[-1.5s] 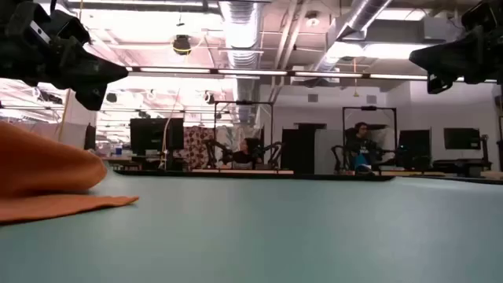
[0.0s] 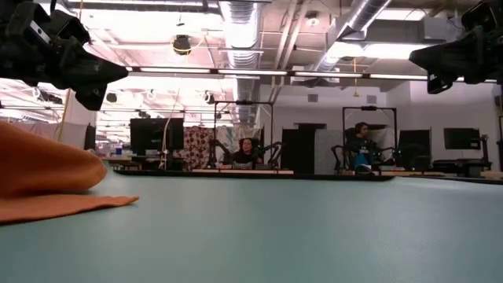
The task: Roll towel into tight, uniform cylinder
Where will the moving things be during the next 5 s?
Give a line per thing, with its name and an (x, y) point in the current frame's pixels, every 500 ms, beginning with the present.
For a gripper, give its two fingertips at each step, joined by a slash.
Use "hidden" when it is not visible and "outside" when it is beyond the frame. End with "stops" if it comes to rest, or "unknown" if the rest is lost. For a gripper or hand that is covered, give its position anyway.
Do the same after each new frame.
orange towel: (41, 175) (41, 175) (41, 175) (41, 175) (41, 175) (41, 175) (41, 175) (41, 176) (43, 180) (89, 149) (248, 126)
left gripper: (128, 74)/(126, 69) (131, 72)/(129, 68) (134, 70)/(132, 66) (137, 65)/(139, 53) (138, 55)/(151, 23) (123, 129)/(146, 119) (107, 176)/(134, 176) (91, 197)/(118, 192) (101, 200)/(116, 194) (198, 77)/(204, 74) outside
right gripper: (409, 59)/(412, 53) (406, 60)/(409, 55) (404, 62)/(407, 57) (402, 64)/(405, 59) (400, 65)/(404, 60) (400, 65)/(404, 61) (401, 65)/(404, 61) (402, 65)/(405, 61) (402, 64)/(406, 61) (402, 65)/(405, 61) (398, 71)/(402, 65)

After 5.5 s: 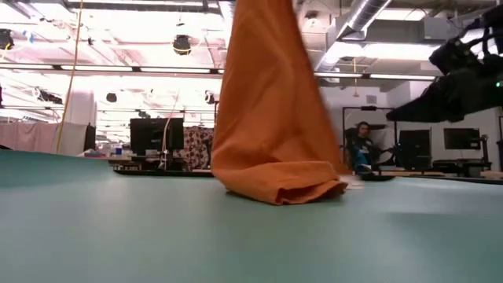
orange towel: (271, 118) (248, 122) (244, 122) (241, 123) (245, 126) (277, 126) (279, 119) (275, 112) (276, 122) (279, 145) (276, 150)
left gripper: outside outside outside outside outside (214, 5)/(219, 3) (207, 8)/(211, 6) (198, 12)/(202, 10) (178, 46)/(182, 44) (150, 101)/(155, 99) (170, 104)/(174, 102)
right gripper: (386, 118)/(389, 113) (347, 134)/(351, 129) (305, 148)/(301, 142) (291, 168)/(280, 159) (308, 149)/(303, 146) (343, 73)/(339, 70) (352, 42)/(348, 39) (354, 23)/(350, 20) (361, 34)/(356, 31) (372, 66)/(366, 64) (363, 95)/(358, 93)

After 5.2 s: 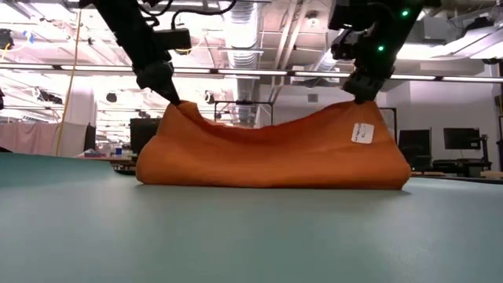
orange towel: (275, 151) (276, 155) (272, 162) (268, 168) (264, 174) (264, 175) (266, 177) (262, 177) (252, 178) (248, 178) (247, 178)
left gripper: (176, 105)/(180, 103) (175, 122)/(179, 120) (172, 133)/(178, 129) (168, 143)/(177, 138) (164, 153)/(175, 147) (158, 144)/(170, 140) (160, 149)/(167, 145) (159, 171)/(166, 167) (178, 133)/(183, 129) (170, 147)/(175, 144) (151, 179)/(157, 176)
right gripper: (360, 105)/(355, 102) (359, 111)/(354, 109) (357, 129)/(351, 126) (354, 147)/(347, 143) (351, 165)/(344, 161) (345, 146)/(340, 143) (338, 131)/(334, 128) (335, 142)/(330, 138) (313, 115)/(310, 110) (271, 130)/(265, 125) (241, 164)/(234, 160)

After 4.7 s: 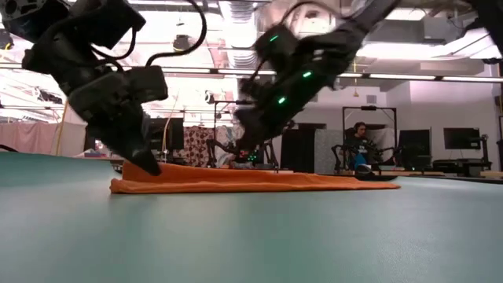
left gripper: (155, 175)/(160, 172) (149, 183)/(153, 180) (149, 184)/(153, 181) (145, 186)/(151, 183) (143, 186)/(150, 183) (141, 186)/(148, 183) (140, 186)/(147, 183) (140, 186)/(147, 183) (151, 188)/(158, 184) (177, 192)/(184, 188) (188, 180)/(195, 175)
right gripper: (242, 154)/(235, 149) (240, 173)/(233, 170) (238, 173)/(231, 170) (237, 173)/(231, 171) (229, 169)/(224, 167) (226, 166)/(222, 163) (225, 165)/(221, 162) (239, 169)/(234, 166) (248, 166)/(243, 164) (221, 154)/(215, 150) (203, 130)/(197, 126)

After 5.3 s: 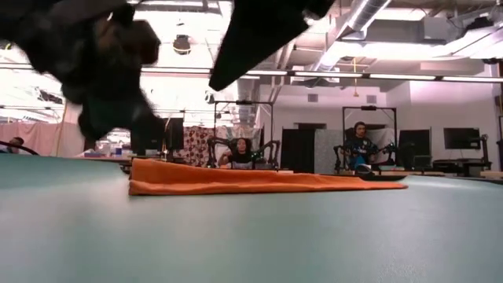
orange towel: (255, 180) (255, 180) (255, 180) (255, 181) (240, 185) (242, 188) (244, 191) stops
left gripper: (156, 137)/(163, 130) (108, 127)/(112, 123) (97, 154)/(102, 149) (91, 162)/(97, 157) (90, 162)/(96, 158) (95, 169)/(105, 160) (99, 176)/(115, 163) (106, 183)/(114, 175) (96, 190)/(103, 183) (82, 196)/(90, 189) (92, 184)/(99, 176)
right gripper: (217, 90)/(210, 85) (158, 132)/(152, 126) (149, 164)/(143, 158) (150, 195)/(142, 189) (194, 210)/(185, 201) (243, 218)/(230, 206) (292, 226)/(275, 211) stops

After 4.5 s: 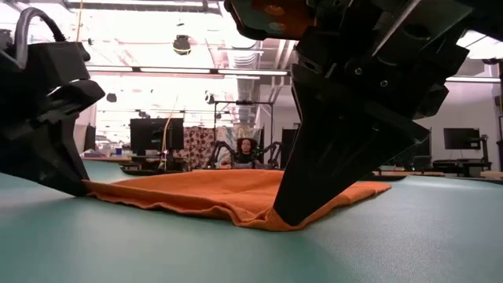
left gripper: (82, 196)/(90, 189) (92, 184)/(99, 176) (99, 174)/(106, 166) (89, 173)/(100, 162) (80, 172)/(95, 159) (61, 172)/(82, 158) (52, 182)/(78, 168) (85, 198)/(108, 186) (109, 200)/(126, 192) (110, 200)/(124, 193) (110, 200)/(122, 194)
right gripper: (292, 226)/(275, 211) (292, 226)/(275, 211) (293, 226)/(275, 211) (294, 227)/(276, 212) (295, 229)/(277, 213) (296, 230)/(277, 213) (296, 230)/(277, 213) (296, 230)/(278, 213) (294, 230)/(276, 213) (288, 229)/(270, 214) (282, 228)/(264, 214)

